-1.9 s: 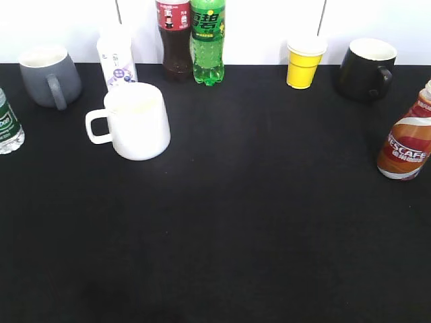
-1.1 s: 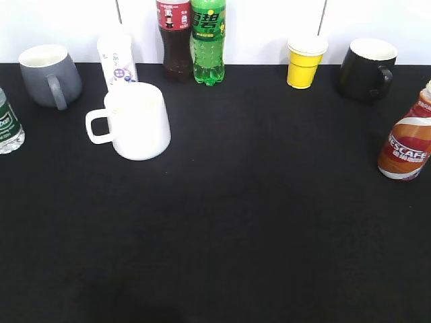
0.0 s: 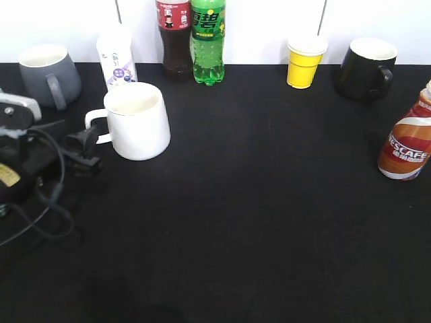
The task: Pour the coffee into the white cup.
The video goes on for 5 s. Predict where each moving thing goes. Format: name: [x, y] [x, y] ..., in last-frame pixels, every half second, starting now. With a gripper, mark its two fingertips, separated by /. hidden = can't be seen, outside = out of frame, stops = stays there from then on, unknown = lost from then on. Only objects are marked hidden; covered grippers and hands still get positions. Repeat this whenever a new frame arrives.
white mug: [134, 121] [133, 118] [135, 114] [183, 108] [185, 108] [185, 108] [185, 108] [185, 108] [254, 132] [313, 119] [318, 126]
Nescafe coffee bottle: [411, 133] [411, 133] [411, 133] [411, 133] [411, 133] [411, 133] [411, 133] [413, 133] [401, 55] [400, 7] [395, 13]
robot's left gripper: [66, 128]/[92, 132] [75, 115]/[100, 117] [105, 95]/[110, 96] [162, 78]/[166, 80] [162, 78]/[166, 80] [162, 78]/[165, 80] [162, 78]/[165, 80] [162, 78]/[165, 80] [235, 91]/[239, 93] [287, 71]/[292, 74] [293, 78]/[298, 81]
robot's right gripper: outside outside outside outside outside [429, 160]/outside [389, 181]/outside [381, 150]/[413, 150] [359, 85]/[393, 64] [366, 15]/outside [371, 21]/outside

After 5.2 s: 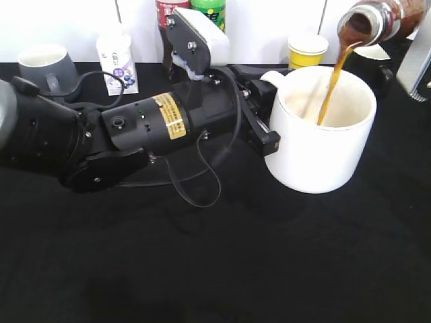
white mug: [319, 129] [318, 131] [317, 131] [306, 97] [183, 91] [140, 110] stops
Nescafe coffee bottle: [393, 17] [389, 18] [388, 19] [399, 5] [410, 9] [411, 9] [391, 44] [370, 80] [358, 97] stops
robot's left gripper: [293, 78]/[298, 81] [294, 78]/[298, 82] [292, 80]/[297, 83] [276, 54]/[282, 56] [148, 61]/[152, 63] [106, 96]/[111, 96] [80, 109]/[99, 110] [72, 87]/[93, 93] [73, 89]/[93, 95] [28, 139]/[51, 143] outside
robot's right gripper: [372, 24]/outside [373, 23]/outside [375, 22]/outside [366, 18]/outside [374, 31]/[410, 20] [374, 31]/[410, 20] [364, 52]/[397, 43] [332, 117]/[359, 111] [330, 125]/[361, 118] [381, 157]/[420, 148] outside

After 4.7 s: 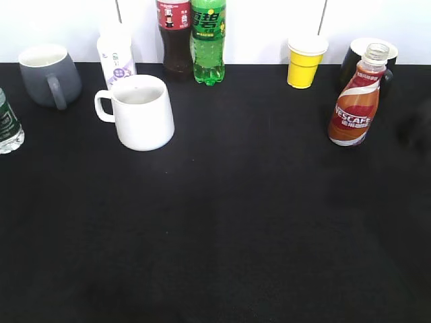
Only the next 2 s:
robot's left gripper: outside/[1, 127] outside stops
robot's right gripper: [405, 131]/outside outside stops

